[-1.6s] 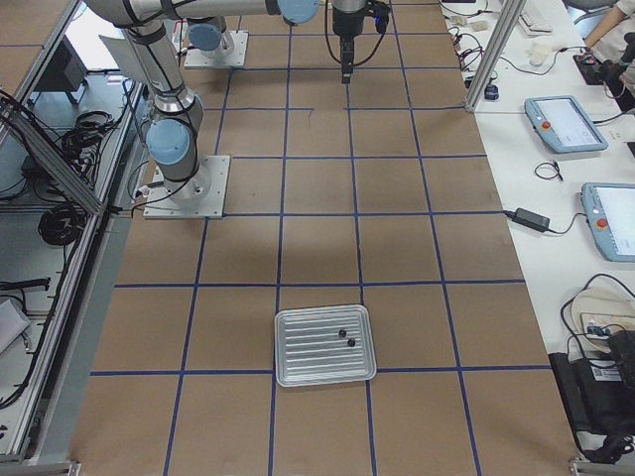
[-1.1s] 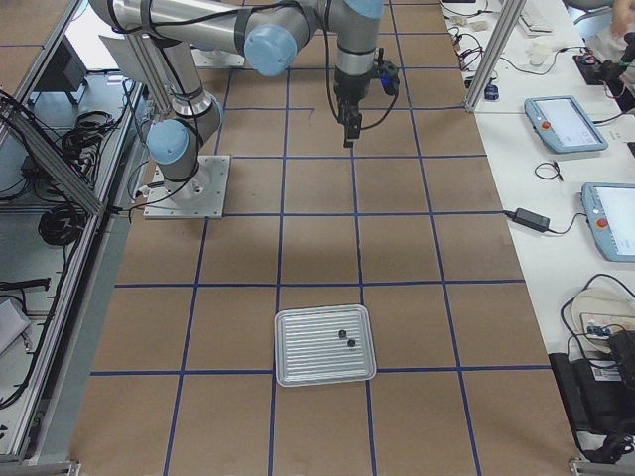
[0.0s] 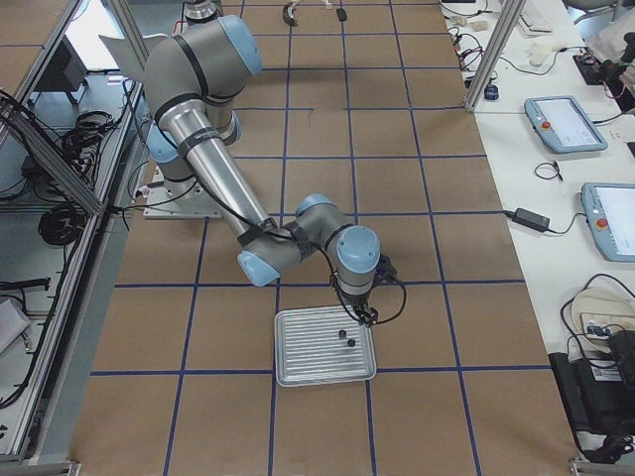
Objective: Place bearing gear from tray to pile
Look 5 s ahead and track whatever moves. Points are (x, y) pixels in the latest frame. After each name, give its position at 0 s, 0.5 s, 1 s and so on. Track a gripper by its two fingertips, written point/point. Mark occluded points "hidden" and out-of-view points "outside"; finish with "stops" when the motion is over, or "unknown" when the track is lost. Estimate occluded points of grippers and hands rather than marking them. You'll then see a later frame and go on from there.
small black bearing gear: (342, 333) (342, 333) (342, 333) (342, 333) (342, 333) (342, 333) (343, 326) (343, 318) (345, 257) (346, 188) (348, 119)
robot's right gripper: (336, 310)/(354, 334) (327, 311)/(345, 333) (327, 312)/(345, 333) (329, 315)/(347, 336) (329, 316)/(345, 337) (331, 321)/(343, 336) (330, 326)/(336, 334) (327, 302)/(331, 310) (335, 250)/(339, 258) (358, 169)/(361, 175) (350, 108)/(350, 113)

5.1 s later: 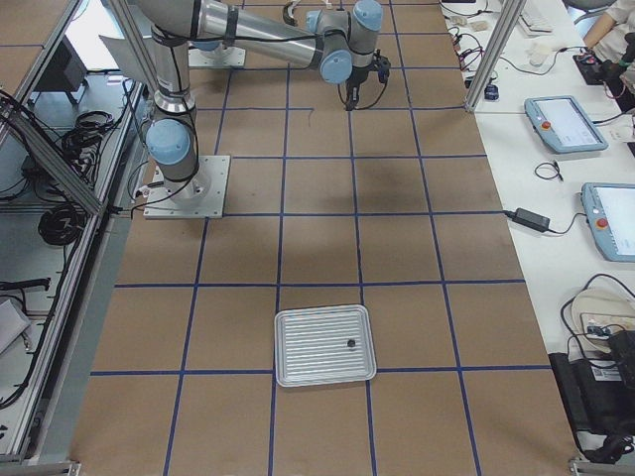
small black bearing gear: (351, 343) (351, 343) (351, 343) (351, 343) (351, 343) (351, 343) (351, 343) (351, 343) (351, 343) (357, 326) (358, 273)
robot's left gripper: outside outside outside outside/(343, 12) (352, 45)/(348, 59) (352, 79)/(346, 93) (346, 95)/(339, 108) (343, 98)/(336, 110) (341, 102)/(336, 111) (338, 106)/(336, 109) (344, 92)/(342, 96)
robot's right gripper: (347, 103)/(347, 108) (335, 102)/(335, 107) (342, 97)/(343, 111) (359, 130)/(365, 150) (362, 220)/(373, 246) (360, 307)/(373, 336) (347, 324)/(361, 353) (346, 326)/(357, 353) (348, 335)/(352, 345) (345, 323)/(348, 331) (348, 254)/(350, 262)

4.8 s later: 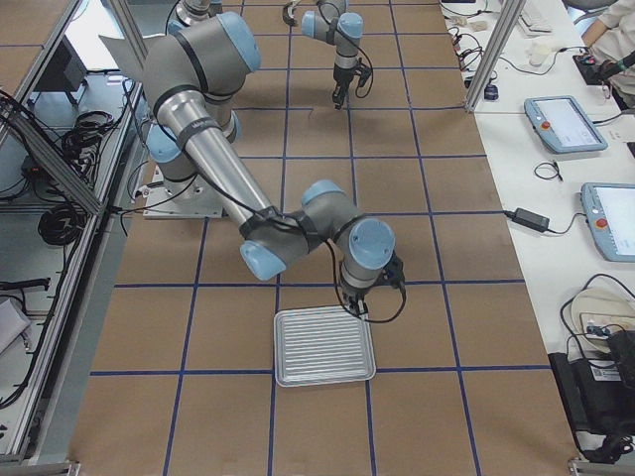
small black bearing gear: (361, 315) (354, 204) (347, 115) (342, 81) (339, 83) (336, 86) (333, 89) (329, 92) stops
robot's left gripper: (340, 102)/(338, 106) (354, 63)/(353, 66) (352, 24)/(352, 28) (336, 2)/(335, 5) outside (315, 5)/(315, 7) (318, 9)/(318, 11) (324, 5)/(323, 11) (343, 11)/(340, 21) (349, 42)/(341, 53) (338, 66)/(327, 77)
robot's right gripper: (348, 289)/(350, 298) (350, 192)/(352, 200) (346, 101)/(348, 106) (337, 59)/(337, 64) (338, 76)/(340, 80) (336, 83)/(339, 89) (350, 66)/(360, 82) (362, 59)/(369, 78) (355, 57)/(360, 77) (345, 63)/(349, 82) (350, 61)/(354, 80)

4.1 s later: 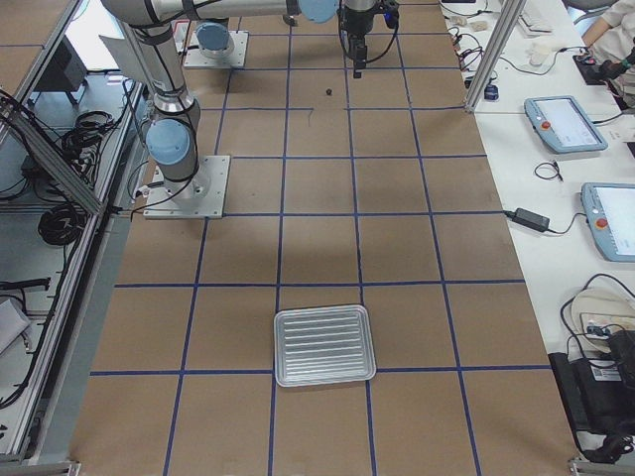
robot's left gripper: (346, 18)/(342, 28) (347, 50)/(337, 61) (336, 70)/(324, 80) (333, 80)/(322, 90) (331, 84)/(321, 94) (328, 90)/(324, 93) (336, 78)/(334, 79) (352, 32)/(351, 34) (343, 2)/(343, 4) (324, 4)/(324, 5) (321, 8)/(321, 9)

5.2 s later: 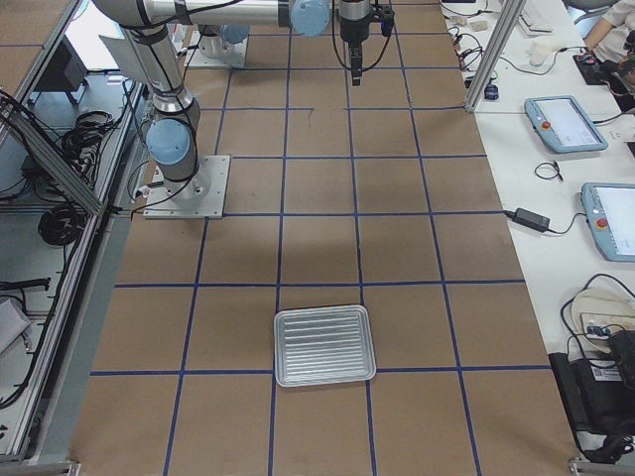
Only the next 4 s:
robot's left gripper: (319, 9)/(319, 10) (317, 10)/(317, 12) outside/(318, 6) outside outside outside outside stops

